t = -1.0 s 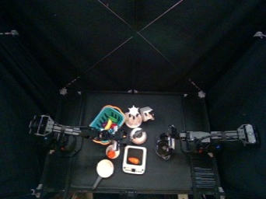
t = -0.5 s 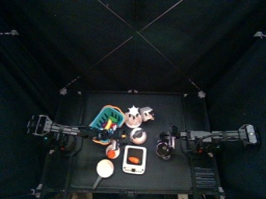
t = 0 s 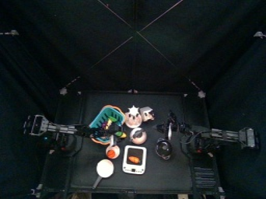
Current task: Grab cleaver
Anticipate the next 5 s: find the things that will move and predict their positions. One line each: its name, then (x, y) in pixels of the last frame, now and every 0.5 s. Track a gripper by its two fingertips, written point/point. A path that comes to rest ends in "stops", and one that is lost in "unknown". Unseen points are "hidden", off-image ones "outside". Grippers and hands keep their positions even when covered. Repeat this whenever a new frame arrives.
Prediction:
robot's right gripper: (154, 126)/(154, 125) (155, 120)/(155, 120) (158, 111)/(158, 111) (155, 116)/(155, 115) (148, 115)/(149, 114) (145, 118)/(148, 114) (143, 118)/(149, 114) (141, 118)/(147, 114) (142, 115)/(146, 112) (144, 114)/(147, 112) (146, 115)/(149, 113)

